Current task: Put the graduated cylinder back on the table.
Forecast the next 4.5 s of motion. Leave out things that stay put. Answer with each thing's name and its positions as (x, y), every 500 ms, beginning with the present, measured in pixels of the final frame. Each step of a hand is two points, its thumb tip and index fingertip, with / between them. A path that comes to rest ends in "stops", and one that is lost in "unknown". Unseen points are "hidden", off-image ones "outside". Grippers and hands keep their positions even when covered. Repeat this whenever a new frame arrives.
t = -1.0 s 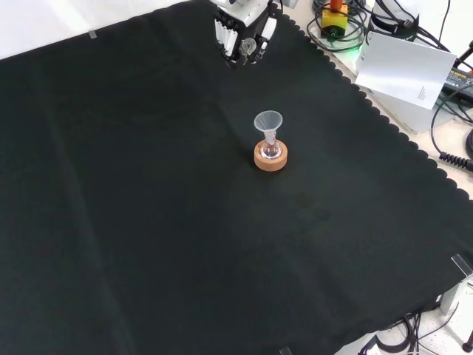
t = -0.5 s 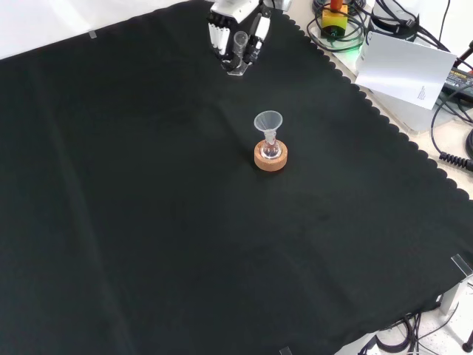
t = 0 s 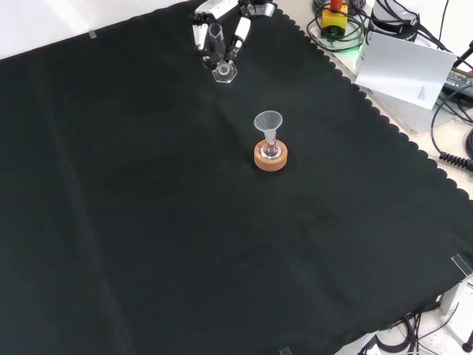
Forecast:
clear graduated cylinder: (220, 53) (197, 61) (174, 74) (163, 90) (158, 102) (157, 107) stops
white five-fingered robot hand: (228, 58)/(212, 58) (205, 65)/(189, 64) (182, 78)/(165, 77) (171, 93)/(154, 93) (165, 105)/(150, 105) (164, 110)/(149, 110) (165, 113)/(149, 113) (166, 113)/(145, 114) (169, 110)/(136, 109) (170, 99)/(127, 95)

